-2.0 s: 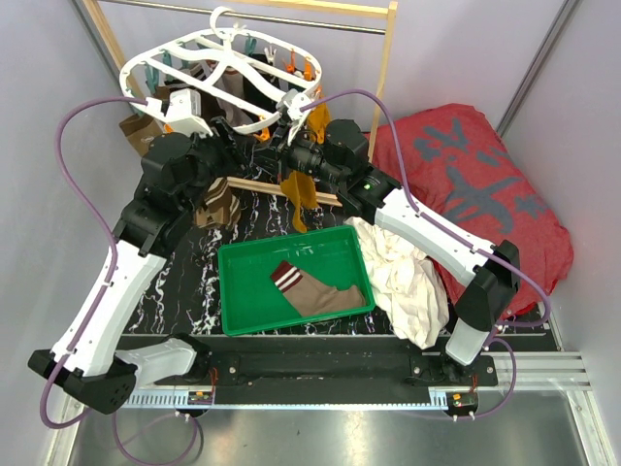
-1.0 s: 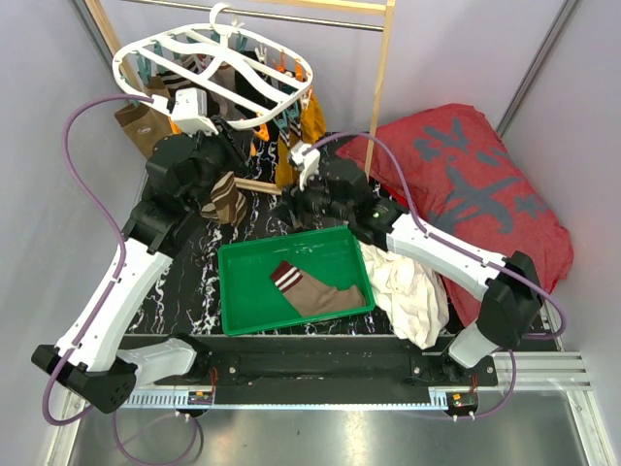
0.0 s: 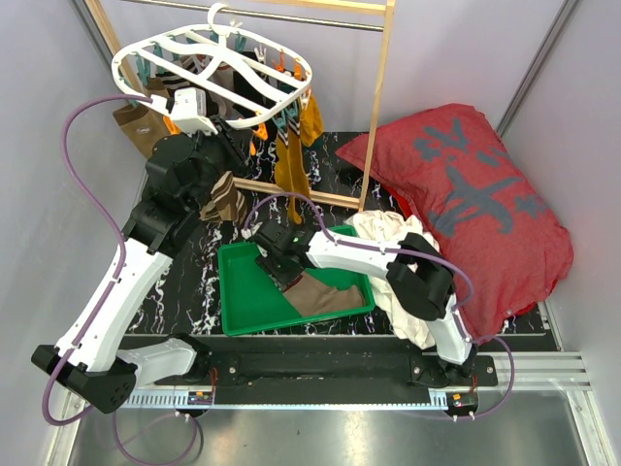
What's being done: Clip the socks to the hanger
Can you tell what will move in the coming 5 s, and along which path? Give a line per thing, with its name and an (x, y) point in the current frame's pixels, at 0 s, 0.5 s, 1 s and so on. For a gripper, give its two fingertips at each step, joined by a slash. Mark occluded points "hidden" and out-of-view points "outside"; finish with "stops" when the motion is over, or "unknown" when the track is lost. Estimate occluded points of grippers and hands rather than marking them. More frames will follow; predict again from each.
brown sock with striped cuff: (315, 292) (315, 292) (314, 291) (314, 291) (314, 290) (312, 287) (306, 284) (312, 292) stops
robot's right gripper: (281, 285)/(289, 276) (288, 282)/(288, 281) (287, 272)/(287, 272) (288, 271)/(288, 271) (288, 269)/(288, 269) (286, 266)/(286, 266) (283, 254)/(283, 254) (299, 275)/(302, 273) (282, 261)/(290, 256) (291, 274)/(293, 272) (289, 260)/(289, 260)

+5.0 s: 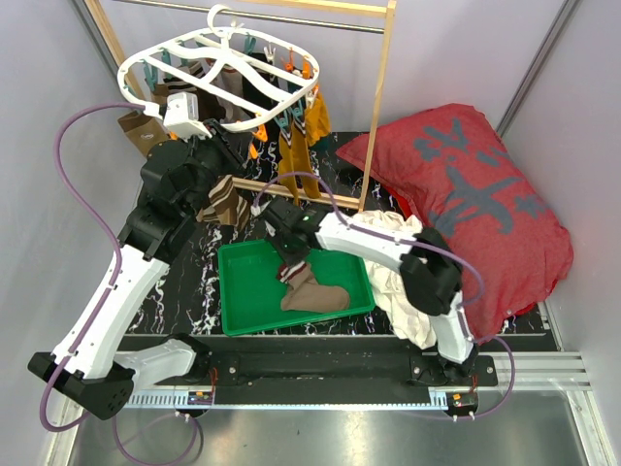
brown sock with striped cuff: (311, 290) (309, 270) (289, 224) (287, 208) (278, 197) (284, 198) (276, 191) (276, 188) (270, 189) (243, 179) (245, 182)
brown sock with striped cuff: (308, 290) (302, 283) (299, 281) (304, 285) stops
mustard yellow sock: (288, 171) (289, 171) (291, 171) (296, 173) (296, 175) (297, 175) (297, 176) (299, 177) (299, 180) (291, 176) (292, 178)
robot's left gripper: (243, 134)/(249, 133) (242, 133)/(249, 132) (246, 133)/(252, 132) (250, 133)/(256, 132) (251, 133)/(257, 132) (251, 133)/(257, 132) (251, 133)/(257, 132) (249, 134)/(254, 133) (234, 138)/(261, 133) (224, 138)/(253, 133) (223, 142)/(253, 137)
robot's right gripper: (290, 263)/(290, 263) (284, 226)/(284, 226) (281, 189)/(281, 189) (281, 168)/(281, 168) (276, 168)/(276, 168) (276, 162)/(276, 162) (272, 151)/(272, 151) (266, 149)/(266, 149) (262, 146)/(265, 144) (273, 140)/(283, 129) (252, 154)/(262, 138)

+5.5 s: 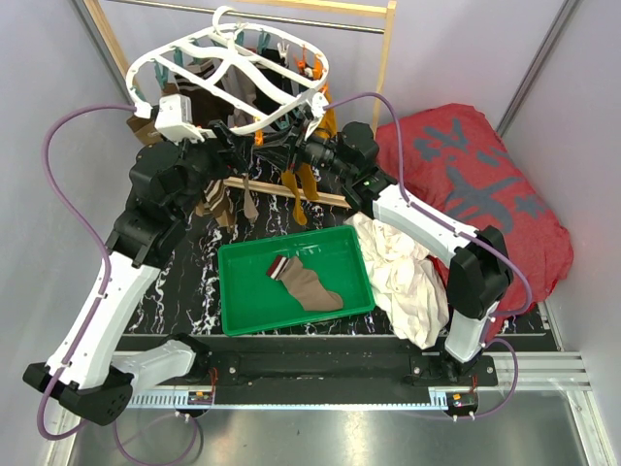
brown sock with striped cuff: (247, 185) (265, 184) (242, 196) (245, 190) (228, 194) (236, 189) (224, 189) (237, 187) (231, 186) (231, 188) (230, 192)
white oval clip hanger: (228, 77) (226, 79) (227, 81) (231, 77) (230, 77) (233, 77) (236, 76) (234, 77) (237, 77) (239, 78) (243, 76)
mustard yellow sock: (292, 181) (299, 175) (291, 189) (285, 185) (281, 190) (280, 182) (280, 191) (287, 183) (283, 189) stops
robot's left gripper: (221, 141)/(251, 136) (220, 136)/(250, 135) (223, 141)/(247, 141) (232, 143)/(249, 139) (228, 144)/(238, 141) (230, 138)/(231, 138) (231, 136)/(232, 136) (235, 136)/(235, 135) (237, 135)/(238, 135) (221, 139)/(242, 131) (225, 142)/(250, 134)
robot's right gripper: (254, 147)/(257, 142) (262, 144)/(263, 143) (255, 152)/(256, 151) (252, 156)/(253, 155) (248, 156)/(249, 156) (241, 171)/(253, 161) (245, 171)/(261, 153) (239, 160)/(252, 144) (242, 153)/(245, 149) (243, 148)/(243, 148) (240, 153)/(240, 153)

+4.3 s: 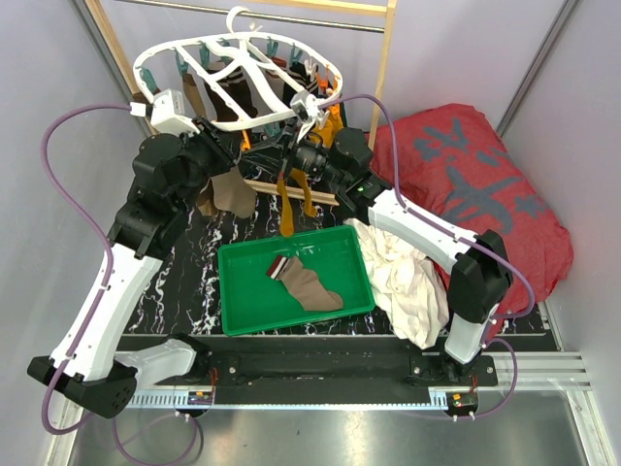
brown sock with striped cuff: (305, 285) (305, 285) (305, 285) (305, 285) (305, 285) (305, 285) (311, 288) (316, 290) (316, 290) (318, 291) (311, 283)
white oval clip hanger: (238, 79) (241, 76) (248, 75) stops
mustard yellow sock: (283, 188) (285, 189) (284, 188) (282, 190) (275, 187) (276, 184) (276, 185) (277, 181) stops
robot's right gripper: (243, 151)/(243, 151) (240, 153)/(240, 153) (241, 153)/(241, 153) (243, 153)/(243, 153) (257, 181)/(271, 169) (299, 264)/(309, 254) (309, 304)/(318, 293) (329, 301)/(341, 288) (288, 275)/(295, 268) (280, 276)/(286, 269) (289, 274)/(289, 274)

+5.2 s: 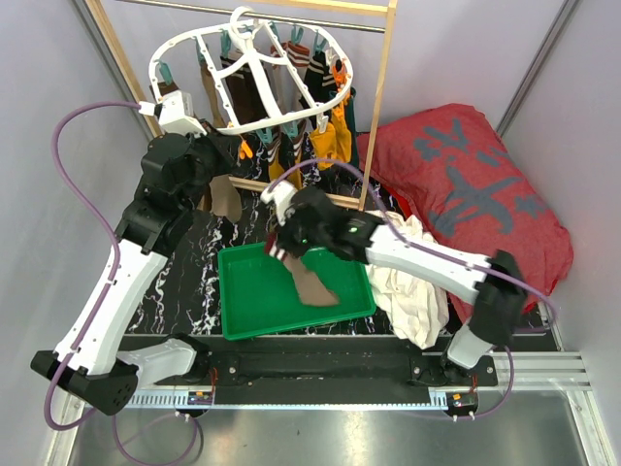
brown sock with striped cuff: (225, 189) (228, 190) (232, 191) (234, 191) (233, 191) (232, 192) (235, 191) (236, 191) (234, 190) (242, 194) (231, 191)
brown sock with striped cuff: (304, 276) (291, 235) (280, 201) (278, 197) (273, 196) (274, 199) (274, 197) (275, 198) (265, 191) (270, 190) (259, 190)
mustard yellow sock: (278, 179) (282, 180) (286, 182) (288, 182) (285, 186) (285, 186) (284, 183) (283, 183) (284, 186) (294, 186) (282, 186)
robot's left gripper: (236, 138)/(237, 137) (238, 137)/(239, 137) (244, 138)/(245, 138) (245, 138)/(246, 138) (243, 135)/(245, 135) (244, 137)/(245, 137) (244, 137)/(248, 136) (238, 138)/(257, 134) (212, 146)/(246, 144) (143, 212)/(184, 213) (131, 233)/(172, 227)
robot's right gripper: (279, 243)/(279, 243) (278, 184)/(278, 184) (267, 161)/(267, 161) (264, 161)/(264, 161) (263, 163)/(263, 163) (262, 161)/(262, 161) (260, 157)/(260, 157) (260, 153)/(260, 153) (278, 167)/(300, 151) (382, 176)/(421, 170) (384, 196)/(422, 191)

